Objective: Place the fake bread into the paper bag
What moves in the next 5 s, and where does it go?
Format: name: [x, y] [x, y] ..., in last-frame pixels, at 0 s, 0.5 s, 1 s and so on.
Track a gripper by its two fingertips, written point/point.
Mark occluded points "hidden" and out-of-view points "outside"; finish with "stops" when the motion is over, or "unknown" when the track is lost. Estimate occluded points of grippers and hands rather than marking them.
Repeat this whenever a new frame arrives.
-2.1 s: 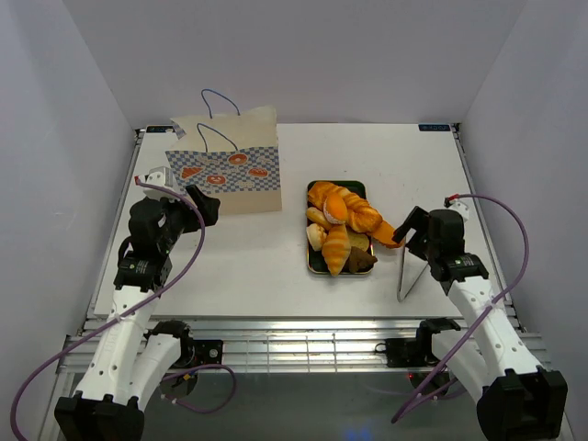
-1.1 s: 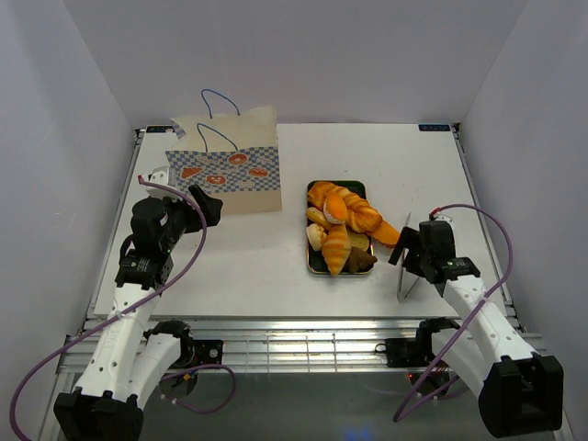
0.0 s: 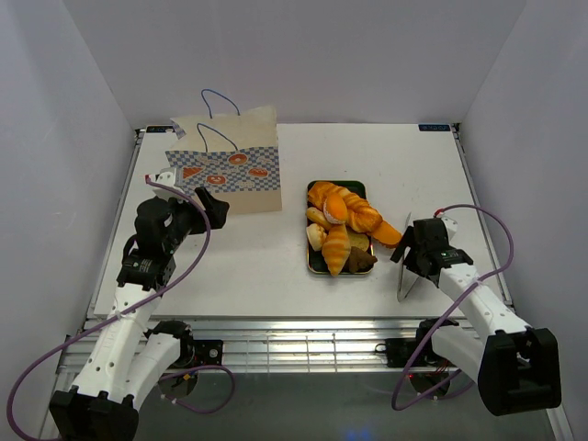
metal tongs: [419, 254] [419, 254] [419, 253] [417, 251] [416, 249] [417, 237] [417, 222] [403, 213] [375, 221] [360, 229] [357, 231]
robot's right gripper: [399, 258]/[425, 271] [398, 259]/[425, 273] [404, 256]/[426, 269] [401, 254]/[422, 265] [403, 251]/[424, 262] [408, 235]/[429, 246] [410, 222]/[432, 231] [397, 211]/[417, 216] [360, 226]/[380, 225] [349, 234]/[369, 231] [349, 236]/[369, 234]

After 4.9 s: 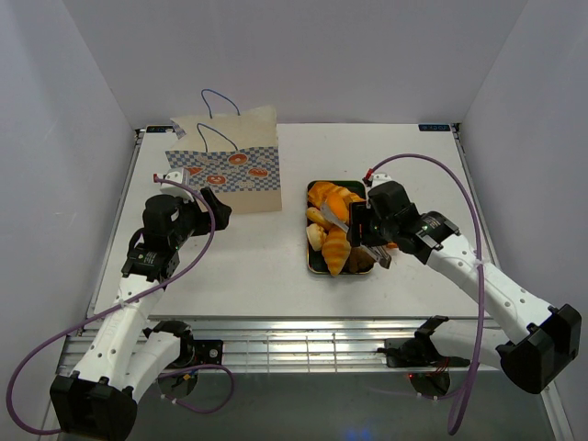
metal tongs: [356, 231] [357, 231] [359, 226] [358, 193] [326, 154] [295, 138] [289, 140] [287, 138] [293, 132] [336, 169] [368, 218]
round orange bun: [336, 209] [337, 209] [337, 203] [331, 161] [292, 120] [256, 110] [253, 116] hidden hidden hidden hidden
robot's right gripper: [348, 237]/[368, 234] [353, 235]/[367, 234] [354, 230]/[367, 228] [351, 198]/[364, 196] [318, 158]/[331, 155] [288, 145]/[299, 142] [282, 149]/[295, 145] [279, 147]/[297, 142] [282, 140]/[300, 135] [326, 174]/[346, 168] [356, 223]/[378, 221]

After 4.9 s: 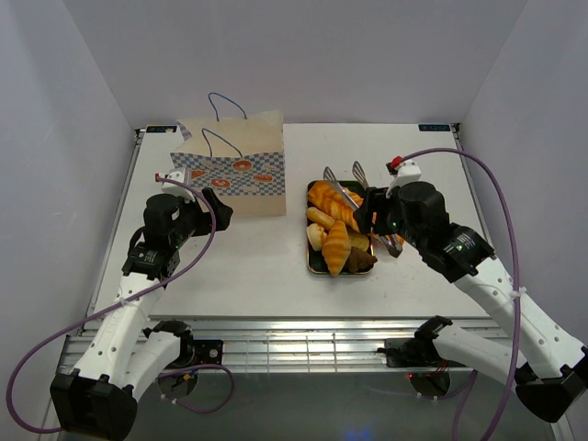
metal tongs: [367, 209] [375, 251] [372, 271] [367, 267] [366, 262] [369, 245] [369, 211] [339, 162] [305, 141] [281, 131] [271, 131]
golden croissant: [336, 248] [336, 248] [336, 248] [336, 248] [336, 244] [338, 224] [337, 183] [303, 133] [267, 115] [242, 108] hidden
robot's right gripper: [354, 213]/[376, 210] [362, 254]/[381, 252] [360, 274]/[378, 271] [357, 271]/[374, 269] [358, 270]/[371, 269] [362, 246]/[374, 245] [363, 215]/[376, 214] [328, 166]/[341, 163] [293, 145]/[305, 141] [271, 141]/[284, 136] [265, 140]/[279, 134]

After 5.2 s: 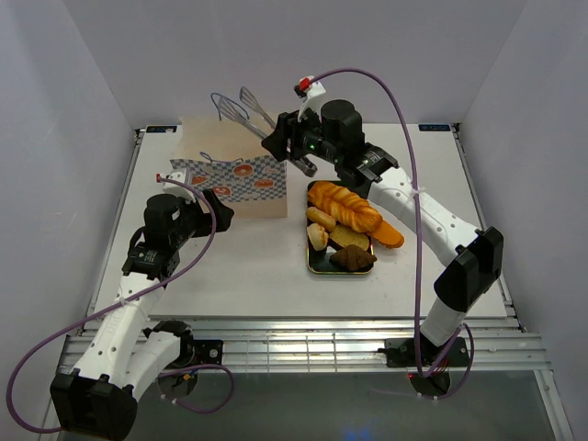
metal tongs: [269, 131] [293, 141] [332, 163] [357, 220] [354, 252] [350, 250] [348, 240] [345, 241] [345, 238] [348, 234] [354, 229]
robot's right gripper: [263, 142]/[278, 135] [268, 139]/[284, 132] [325, 172]/[344, 166] [348, 230]/[367, 226] [345, 256]/[361, 253] [342, 254]/[358, 250] [340, 242]/[356, 238] [338, 244]/[353, 241] [339, 244]/[349, 241] [345, 237]/[352, 235] [348, 232]/[360, 228]

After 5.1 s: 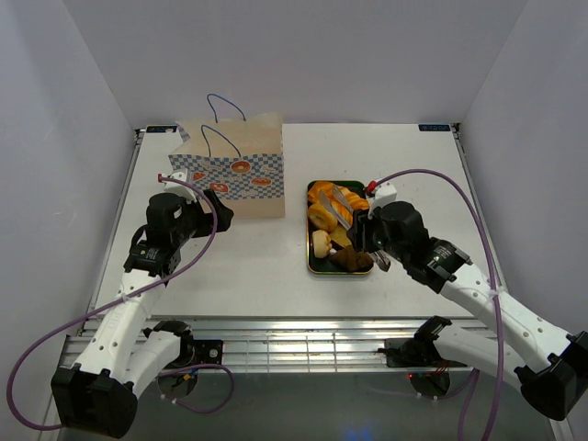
metal tongs: [355, 229] [350, 234] [346, 236] [344, 216] [333, 173] [301, 149] [270, 145] [256, 141] [263, 129] [309, 162] [344, 211]
ring-shaped bagel: [322, 218] [322, 218] [322, 217] [313, 194] [290, 142] [258, 123] [236, 126] hidden hidden hidden hidden
robot's right gripper: [347, 232]/[360, 228] [342, 239]/[356, 233] [342, 241]/[353, 237] [338, 227]/[346, 224] [329, 177]/[338, 173] [295, 157]/[303, 153] [264, 151]/[274, 147] [251, 152]/[265, 146] [257, 140]/[272, 133] [299, 172]/[315, 164] [342, 214]/[359, 208]

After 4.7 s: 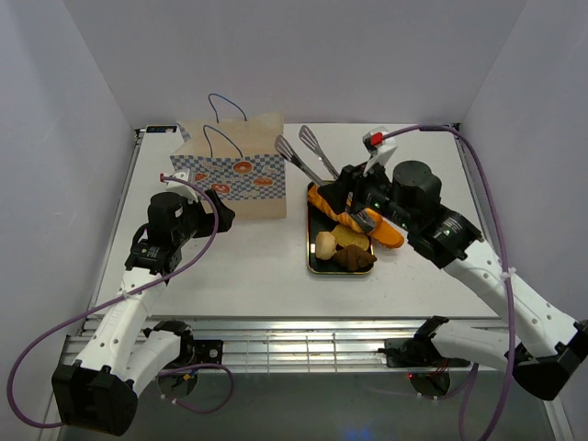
metal tongs: [326, 178] [353, 226] [355, 255] [354, 268] [354, 262] [346, 219] [326, 164] [298, 154] [299, 147] [316, 154] [355, 200]
small pale bread roll: [325, 245] [325, 245] [325, 245] [325, 245] [324, 240] [312, 192] [294, 129] hidden hidden hidden hidden
robot's right gripper: [318, 188]/[335, 180] [346, 233]/[364, 228] [344, 264]/[360, 260] [345, 273]/[362, 269] [348, 267]/[358, 265] [342, 225]/[352, 222] [319, 165]/[333, 161] [286, 158]/[301, 153] [285, 158]/[302, 152] [309, 157]/[327, 150] [347, 207]/[366, 202]

